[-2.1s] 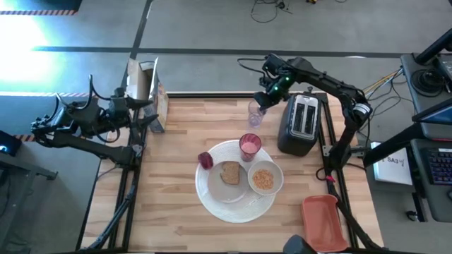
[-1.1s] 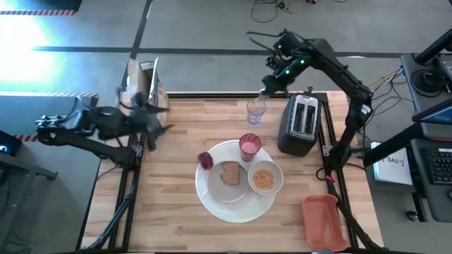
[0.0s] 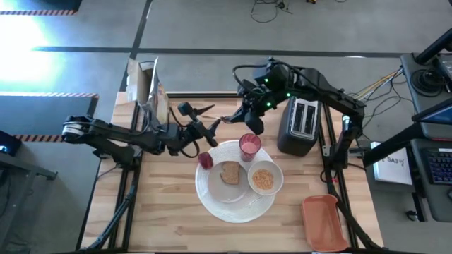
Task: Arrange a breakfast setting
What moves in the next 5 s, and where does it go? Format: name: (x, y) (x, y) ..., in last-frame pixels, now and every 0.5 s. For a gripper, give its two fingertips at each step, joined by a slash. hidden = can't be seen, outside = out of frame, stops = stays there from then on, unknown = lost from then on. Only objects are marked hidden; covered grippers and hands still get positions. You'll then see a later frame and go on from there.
spoon with orange handle: (216, 119) (216, 117) (213, 113) (214, 107) (204, 95) (200, 93) (201, 97) (195, 100) (188, 107) (198, 117) (198, 118)
robot's left gripper: (214, 104)/(222, 115) (217, 112)/(218, 113) (217, 111)/(217, 111) (213, 107)/(213, 107) (203, 94)/(203, 94) (201, 89)/(201, 89) (208, 82)/(208, 82) (192, 81)/(192, 81) (196, 97)/(196, 97) (206, 108)/(206, 108) (207, 111)/(207, 111)
robot's right gripper: (232, 120)/(232, 120) (230, 118)/(230, 118) (241, 108)/(242, 106) (249, 106)/(251, 99) (241, 111)/(243, 107) (218, 96)/(220, 94) (214, 97)/(216, 94) (222, 103)/(225, 98) (218, 123)/(218, 117) (212, 132)/(210, 124) (211, 132)/(210, 125)

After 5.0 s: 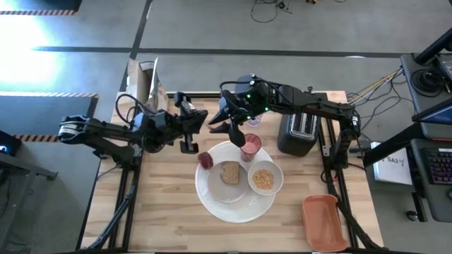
spoon with orange handle: (198, 118) (198, 118) (207, 113) (221, 105) (234, 97) (243, 115) (256, 144) (272, 175) (275, 178) (277, 180) (278, 181)
robot's left gripper: (207, 111)/(207, 111) (206, 111)/(206, 111) (214, 113)/(216, 123) (201, 103)/(205, 118) (188, 99)/(195, 112) (176, 99)/(182, 110) (159, 96)/(166, 108) (147, 94)/(153, 105) (150, 97)/(155, 108) stops
robot's right gripper: (211, 132)/(210, 125) (210, 129)/(210, 129) (211, 127)/(211, 127) (225, 112)/(225, 112) (250, 117)/(250, 117) (254, 130)/(254, 130) (261, 168)/(261, 168) (277, 195)/(277, 195) (289, 195)/(289, 195) (299, 189)/(299, 189) (294, 190)/(294, 190)

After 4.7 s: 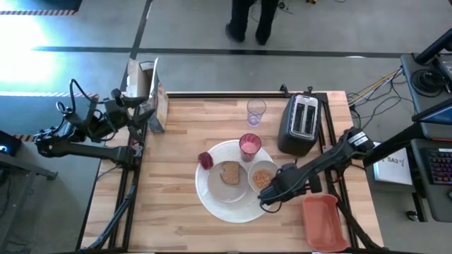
robot's left gripper: (150, 98)/(156, 109) (151, 98)/(156, 109) (149, 97)/(155, 108) (148, 97)/(154, 107) (147, 100)/(150, 112) (151, 116)/(151, 126) (158, 117)/(159, 128) (165, 119)/(165, 130) (174, 122)/(175, 133) (185, 129)/(187, 139) (196, 137)/(197, 146)
robot's right gripper: (299, 189)/(299, 189) (292, 190)/(292, 190) (285, 192)/(285, 192) (282, 194)/(283, 194) (286, 196)/(290, 195) (276, 160)/(278, 156) (273, 167)/(274, 164) (273, 170)/(273, 166) (275, 175)/(274, 171) (278, 180)/(277, 177) (278, 179)/(277, 176)

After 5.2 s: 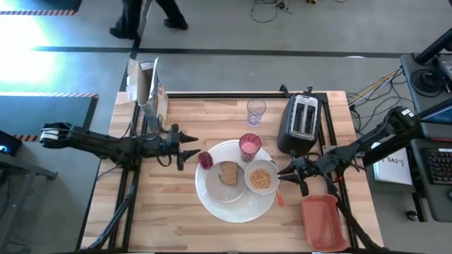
robot's left gripper: (199, 139)/(201, 149) (199, 146)/(200, 155) (196, 149)/(196, 158) (184, 138)/(187, 146) (177, 130)/(181, 139) stops
robot's right gripper: (278, 178)/(277, 175) (278, 178)/(277, 175) (278, 178)/(277, 175) (278, 178)/(277, 175) (278, 178)/(277, 175) (278, 178)/(277, 175) (280, 174)/(280, 171) (287, 162)/(286, 159) (289, 149)/(289, 147) stops

